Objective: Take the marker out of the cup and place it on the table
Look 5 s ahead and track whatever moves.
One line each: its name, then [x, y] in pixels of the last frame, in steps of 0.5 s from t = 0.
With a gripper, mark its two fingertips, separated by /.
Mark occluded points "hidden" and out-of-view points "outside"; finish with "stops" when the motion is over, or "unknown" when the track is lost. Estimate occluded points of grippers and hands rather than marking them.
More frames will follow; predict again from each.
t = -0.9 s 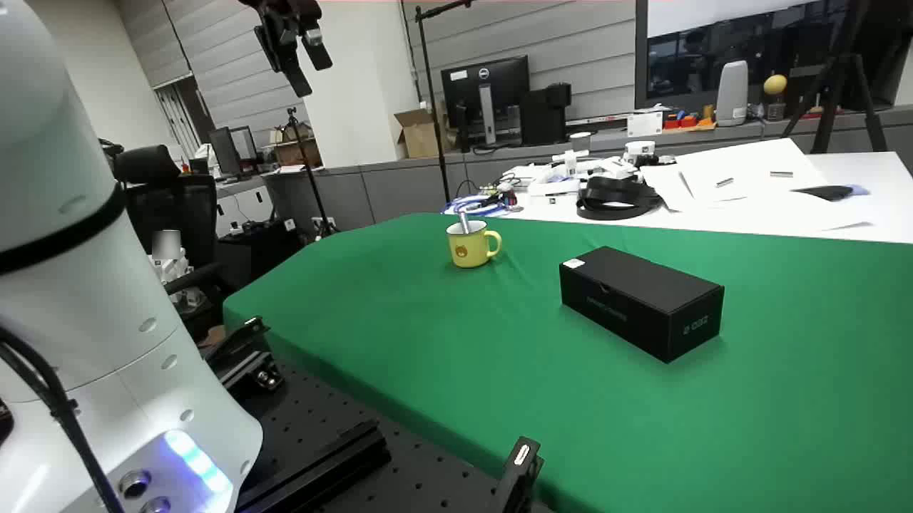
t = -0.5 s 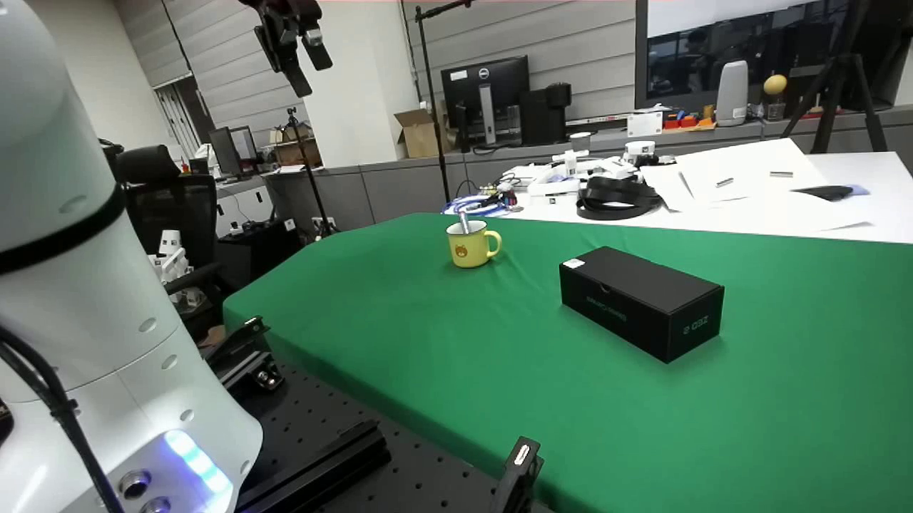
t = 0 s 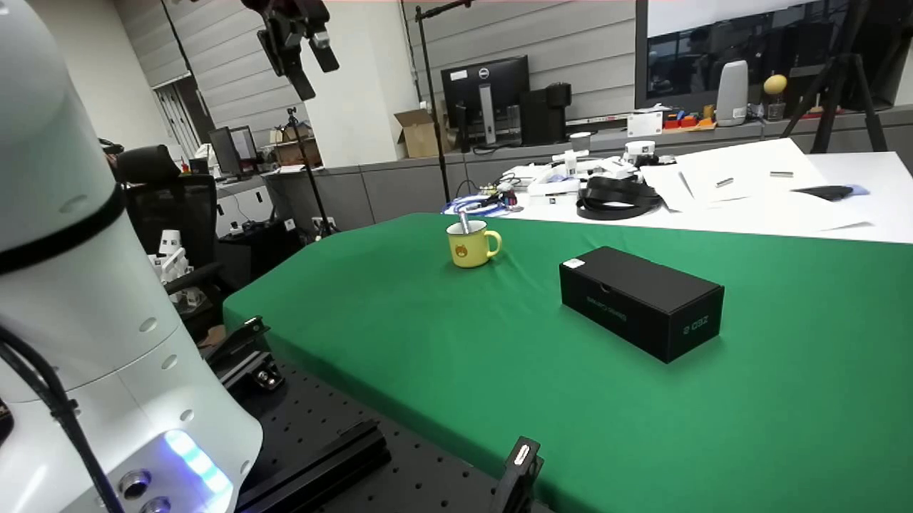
gripper: [332, 70]/[311, 96] [390, 110]/[350, 128] [438, 148]/[395, 162] [457, 183]/[415, 192] [459, 184]/[418, 193] [460, 185]/[419, 194] [476, 184]/[435, 193] [489, 186]/[449, 197] [485, 196]/[448, 208] [482, 202]/[447, 214] [482, 209]/[447, 220]

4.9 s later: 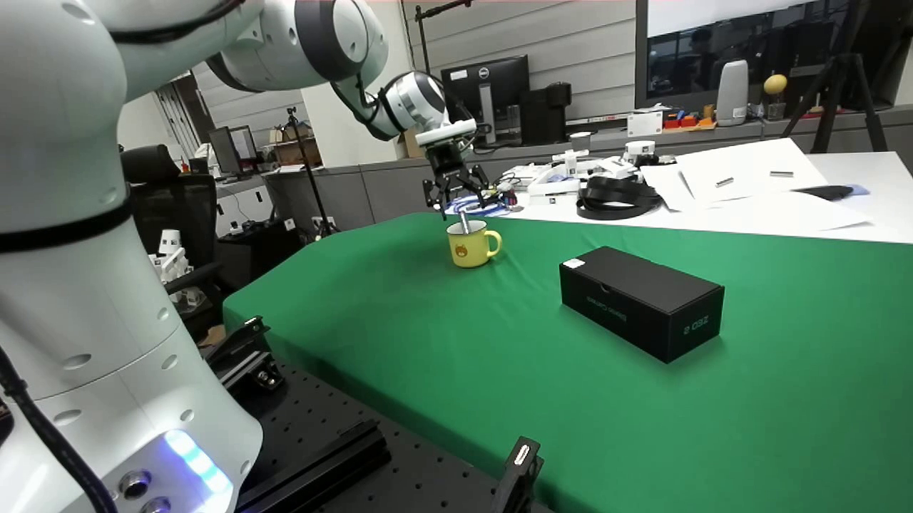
marker with red cap: [466, 237] [467, 236] [469, 235] [466, 218] [457, 207] [445, 200] [440, 237] [436, 259] [432, 266] [427, 271] [422, 279]
gripper: [482, 208]/[447, 219] [479, 216]/[454, 224] [472, 221]/[464, 224] [470, 212]/[462, 214] [462, 186]/[453, 188] [446, 181]/[437, 183] [443, 222]/[433, 224] [440, 251]/[431, 253] [439, 251]/[430, 253] [429, 258]/[420, 260] [426, 264]/[411, 267]

